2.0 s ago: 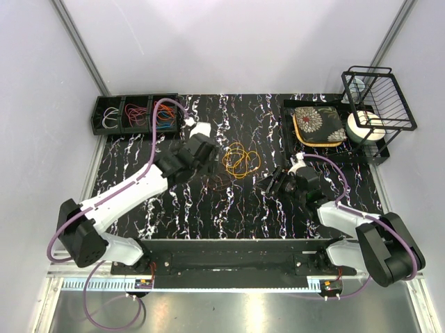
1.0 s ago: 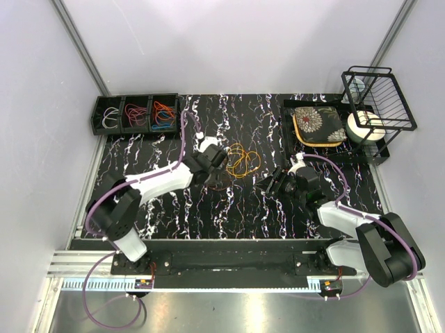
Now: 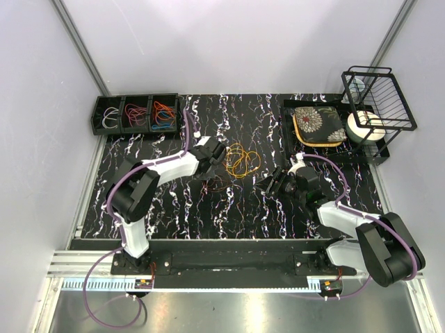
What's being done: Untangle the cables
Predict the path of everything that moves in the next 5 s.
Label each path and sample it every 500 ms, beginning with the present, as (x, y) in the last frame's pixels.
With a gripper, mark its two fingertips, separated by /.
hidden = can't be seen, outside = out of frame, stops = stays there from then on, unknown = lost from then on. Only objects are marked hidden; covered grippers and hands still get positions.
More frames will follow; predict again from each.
thin brown cable: (218, 180) (190, 164) (150, 136) (133, 119) (128, 109) (130, 110) (134, 114) (136, 116) (136, 116) (136, 116) hidden
left gripper: (213, 177)/(210, 176) (187, 140)/(184, 138) (146, 118)/(143, 116) (125, 104)/(122, 102) (117, 93)/(114, 92) (122, 99)/(119, 98) (129, 107)/(126, 106) (133, 111)/(129, 110) (135, 103)/(128, 99) (139, 80)/(125, 66) (168, 109)/(150, 83)

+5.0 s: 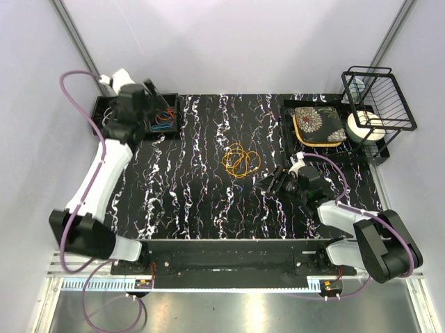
yellow cable: (241, 160) (241, 160) (241, 160) (241, 160) (242, 162) (238, 165) (224, 170) (210, 176) (203, 178) stops
left gripper: (168, 108)/(149, 81) (192, 132)/(178, 111) (216, 152)/(205, 139) (241, 171)/(231, 166) (240, 169)/(235, 166) (237, 169)/(234, 167) (227, 175)/(225, 174) (218, 182)/(215, 180) (219, 176)/(211, 174) (220, 165)/(211, 162) (219, 166)/(210, 163)

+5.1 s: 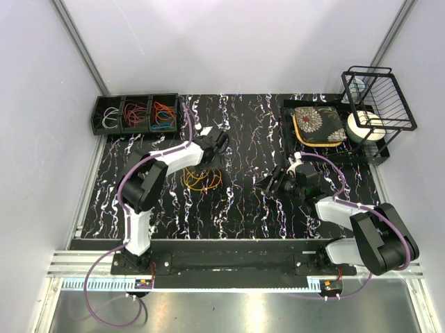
yellow cable: (202, 178) (200, 174) (192, 173) (174, 158) (142, 130) (129, 112) (129, 101) (139, 104) (135, 108) (137, 113) (136, 112)
left gripper: (218, 166)/(209, 164) (209, 160)/(206, 158) (196, 153)/(193, 152) (169, 130)/(166, 129) (138, 94)/(135, 92) (124, 76)/(121, 75) (129, 73)/(126, 72) (138, 84)/(136, 82) (128, 87)/(126, 86) (151, 86)/(146, 83) (141, 94)/(137, 91)

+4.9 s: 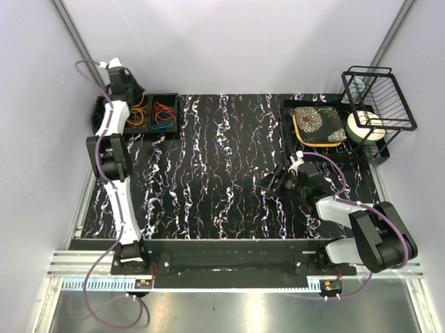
left gripper: (143, 92)/(138, 89) (135, 103)/(131, 101) (144, 109)/(138, 102) (143, 87)/(130, 72) (143, 74)/(124, 51) (147, 111)/(131, 86) (147, 157)/(123, 141) (155, 169)/(113, 165) (158, 161)/(118, 156) (160, 161)/(120, 158) (161, 161)/(122, 159)

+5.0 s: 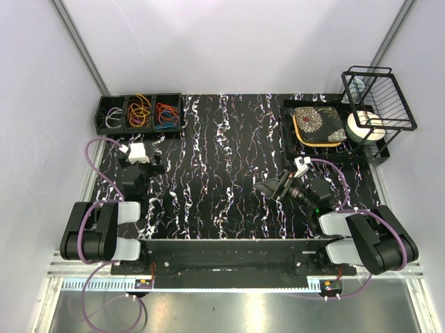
right gripper: (254, 186)/(261, 191) (254, 186)/(261, 191) (254, 186)/(261, 191) (254, 186)/(261, 191) (254, 185)/(261, 190) (254, 185)/(261, 190) (254, 185)/(261, 190) (254, 185)/(261, 190) (258, 180)/(264, 186) (283, 164)/(288, 170) (306, 164)/(326, 172)

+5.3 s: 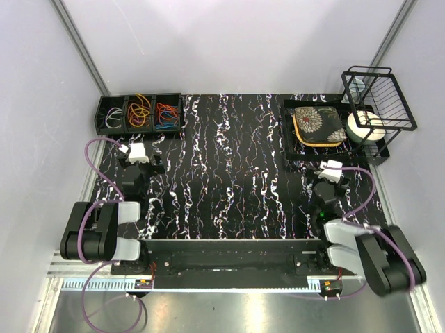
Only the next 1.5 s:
right gripper: (311, 172)/(345, 182) (312, 168)/(344, 175) (312, 163)/(344, 168) (313, 159)/(344, 162)

